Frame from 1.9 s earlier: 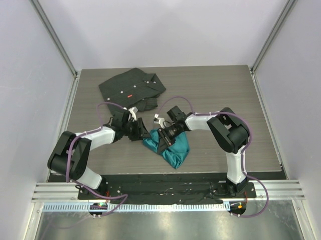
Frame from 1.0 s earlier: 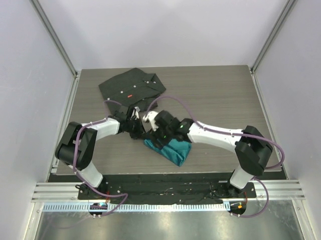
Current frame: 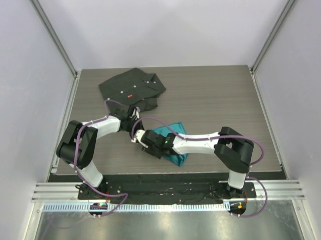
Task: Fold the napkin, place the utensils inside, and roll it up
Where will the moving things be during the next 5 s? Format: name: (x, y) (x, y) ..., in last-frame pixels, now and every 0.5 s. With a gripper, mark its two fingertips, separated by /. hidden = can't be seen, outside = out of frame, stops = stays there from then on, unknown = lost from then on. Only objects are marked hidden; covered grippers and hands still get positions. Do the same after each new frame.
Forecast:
teal cloth napkin: (171, 143) (171, 146) (166, 152) (166, 152) (166, 152) (167, 151) (167, 148) (166, 147) (166, 147) (164, 149) (163, 151)
robot's left gripper: (148, 139)/(148, 139) (140, 136)/(148, 132) (136, 137)/(145, 133) (142, 138)/(148, 136) (145, 142)/(148, 141) (146, 144)/(146, 144) (146, 144)/(146, 144) (145, 144)/(145, 144) (145, 144)/(145, 144) (132, 136)/(141, 130) (134, 144)/(142, 139)
robot's right gripper: (156, 152)/(159, 146) (156, 150)/(158, 148) (152, 157)/(153, 156) (153, 156)/(154, 156) (154, 156)/(154, 155) (155, 154)/(156, 153) (158, 146)/(165, 139) (155, 157)/(160, 147) (158, 156)/(160, 151) (154, 158)/(156, 156) (155, 157)/(156, 156)

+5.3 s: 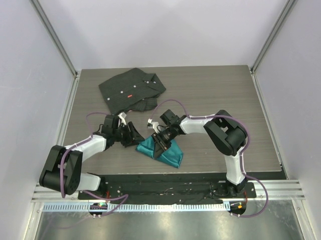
teal cloth napkin: (163, 151) (163, 150) (163, 148) (162, 147) (161, 146) (160, 147) (159, 147) (159, 148) (158, 146) stops
robot's left gripper: (139, 143)/(144, 139) (143, 144)/(143, 144) (142, 145)/(142, 145) (141, 145)/(141, 145) (141, 145)/(141, 145) (127, 139)/(139, 132) (128, 143)/(139, 138) (135, 144)/(140, 141) (138, 143)/(138, 143) stops
robot's right gripper: (154, 158)/(155, 157) (155, 157)/(156, 156) (154, 153)/(160, 149) (149, 155)/(154, 144) (154, 154)/(157, 148) (153, 153)/(155, 150) (151, 154)/(153, 153) (151, 154)/(153, 153) (149, 152)/(154, 149) (150, 146)/(156, 136) (151, 152)/(156, 142)

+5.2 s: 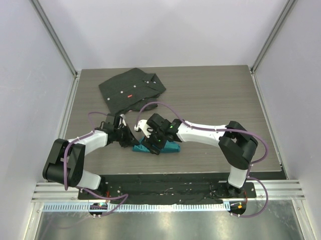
teal cloth napkin: (156, 146) (156, 147) (157, 148) (155, 151) (154, 153) (155, 153) stops
robot's left gripper: (139, 144)/(139, 144) (139, 143)/(139, 143) (139, 142)/(140, 141) (126, 138)/(138, 132) (129, 145)/(138, 139) (137, 146)/(138, 145) (138, 147)/(139, 147) (138, 147)/(139, 147) (139, 147)/(139, 146) (135, 146)/(142, 142) (130, 145)/(140, 140)
robot's right gripper: (152, 153)/(156, 143) (153, 155)/(157, 146) (155, 152)/(158, 147) (153, 157)/(154, 154) (153, 157)/(155, 156) (153, 158)/(155, 157) (152, 150)/(157, 146) (148, 160)/(152, 148) (150, 158)/(154, 148) (151, 157)/(153, 154) (151, 158)/(152, 156)

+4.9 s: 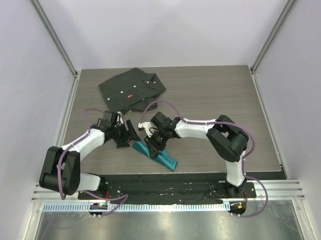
robot's left gripper: (130, 145)/(140, 139) (134, 145)/(142, 141) (140, 145)/(142, 144) (141, 145)/(142, 145) (141, 147)/(141, 146) (141, 147)/(141, 147) (138, 147)/(143, 144) (125, 148)/(136, 141) (130, 149)/(138, 144) (136, 150)/(138, 149) (138, 150)/(138, 150)
robot's right gripper: (151, 157)/(152, 155) (151, 159)/(152, 158) (151, 160)/(152, 159) (151, 155)/(157, 148) (145, 160)/(151, 149) (148, 160)/(151, 152) (149, 159)/(150, 155) (145, 163)/(147, 160) (147, 162)/(148, 160) (147, 161)/(148, 160) (149, 156)/(154, 150)

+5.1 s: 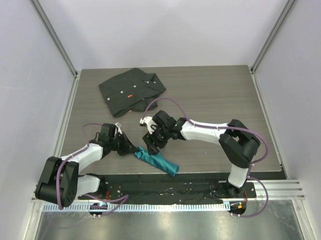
robot's left gripper: (138, 150)/(138, 150) (138, 150)/(138, 150) (138, 150)/(138, 150) (128, 147)/(137, 142) (128, 149)/(137, 143) (134, 151)/(140, 147) (139, 149)/(139, 149) stops
robot's right gripper: (149, 154)/(154, 147) (146, 164)/(151, 153) (149, 164)/(152, 155) (147, 162)/(149, 159) (147, 163)/(148, 162) (149, 162)/(149, 161) (149, 159)/(152, 156) (143, 162)/(149, 151) (146, 161)/(149, 152) (145, 163)/(149, 153) (145, 164)/(149, 154)

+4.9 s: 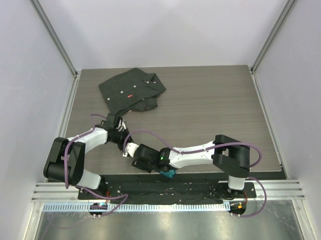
teal cloth napkin: (155, 164) (155, 163) (153, 160) (153, 160) (153, 162) (153, 162) (153, 162) (153, 162) (153, 160) (154, 156) (155, 154)
robot's left gripper: (138, 150)/(138, 150) (133, 149)/(140, 145) (127, 148)/(137, 141) (135, 150)/(137, 148) (136, 149)/(136, 149) (136, 149)/(136, 149) (136, 149)/(136, 149) (136, 148)/(136, 148) (125, 147)/(134, 141) (127, 147)/(136, 141) (126, 143)/(135, 136)
robot's right gripper: (145, 165)/(149, 155) (145, 162)/(147, 158) (144, 162)/(145, 160) (144, 163)/(145, 161) (143, 161)/(149, 153) (140, 165)/(145, 155) (143, 162)/(148, 153) (145, 160)/(147, 155) (144, 159)/(145, 156) (145, 156)/(146, 155) (150, 146)/(151, 146)

